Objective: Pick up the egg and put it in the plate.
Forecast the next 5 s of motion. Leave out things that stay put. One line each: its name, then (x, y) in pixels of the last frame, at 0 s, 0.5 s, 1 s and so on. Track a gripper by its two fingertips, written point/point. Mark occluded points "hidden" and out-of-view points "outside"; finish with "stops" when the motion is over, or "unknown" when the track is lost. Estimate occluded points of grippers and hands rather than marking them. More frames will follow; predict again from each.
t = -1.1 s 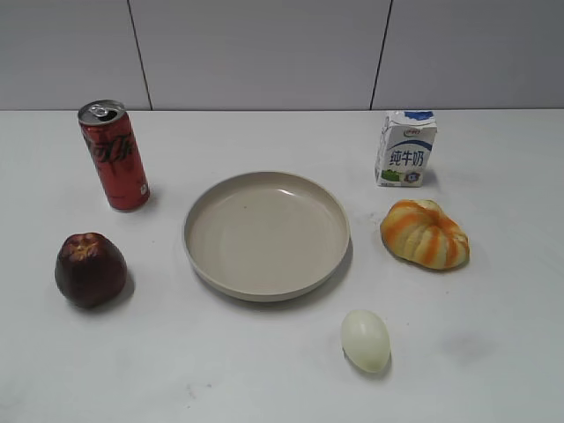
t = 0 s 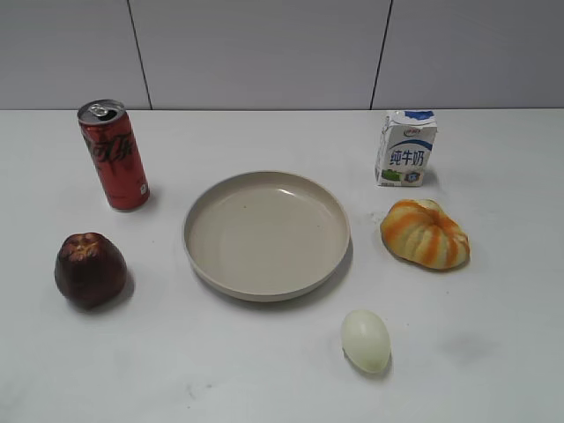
pale white egg: (366, 341) (366, 341) (366, 341) (367, 345) (361, 337) (330, 295) (299, 253) (281, 231) (278, 234) (275, 237) (272, 236)
robot's right gripper: outside outside (388, 303)/(432, 286) (340, 346)/(389, 325) (347, 350)/(383, 335) (279, 227)/(313, 212) (250, 228)/(285, 212) (278, 212)/(319, 189) (419, 105)/(464, 97) (531, 128)/outside outside

